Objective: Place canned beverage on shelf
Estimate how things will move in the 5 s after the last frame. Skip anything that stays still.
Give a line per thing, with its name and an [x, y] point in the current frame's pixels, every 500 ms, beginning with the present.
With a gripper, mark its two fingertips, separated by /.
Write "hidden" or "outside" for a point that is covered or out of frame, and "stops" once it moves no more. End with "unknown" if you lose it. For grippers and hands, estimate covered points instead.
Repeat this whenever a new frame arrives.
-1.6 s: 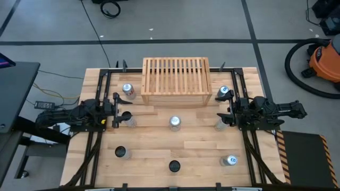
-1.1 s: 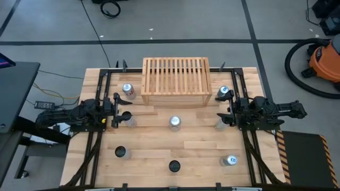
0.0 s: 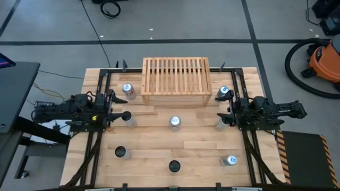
robot's left gripper: [129, 102]/[127, 114] [127, 87]/[130, 98] [127, 80]/[132, 88] [126, 79]/[132, 86] [127, 83]/[133, 89] [127, 85]/[133, 91] [129, 86]/[135, 92] [129, 86]/[135, 92] [129, 86]/[135, 92] [130, 88]/[135, 94] [131, 89]/[136, 96]

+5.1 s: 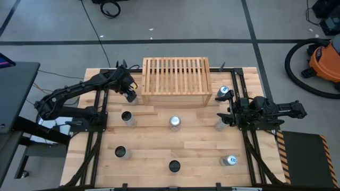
robot's left gripper: [130, 90]/[136, 96] [130, 91]/[134, 99] [129, 93]/[131, 101] [129, 93]/[131, 102] [129, 91]/[130, 100] [129, 90]/[131, 99] [127, 91]/[129, 99] stops

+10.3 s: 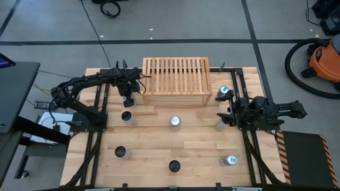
silver beverage can with red lettering: [129, 99] [130, 99] [130, 99] [130, 96] [130, 90] [133, 81] [143, 73] [146, 77] [147, 77] stops
robot's left gripper: [129, 95]/[131, 106] [131, 93]/[134, 104] [131, 95]/[133, 103] [129, 94]/[130, 103] [131, 85]/[133, 94] [132, 73]/[134, 84] [142, 66]/[145, 76] [147, 71]/[148, 81] [148, 70]/[150, 80] stops

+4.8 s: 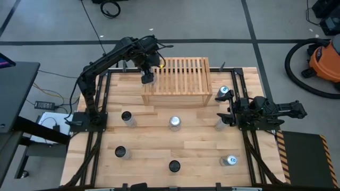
robot's left gripper: [150, 69]/[152, 79] [150, 69]/[152, 79] [150, 69]/[152, 79] [151, 69]/[153, 79] [151, 67]/[154, 79] [151, 64]/[154, 76] [152, 63]/[154, 76] [152, 61]/[154, 75] [151, 75]/[151, 90] [151, 79]/[151, 90] [154, 82]/[154, 89]

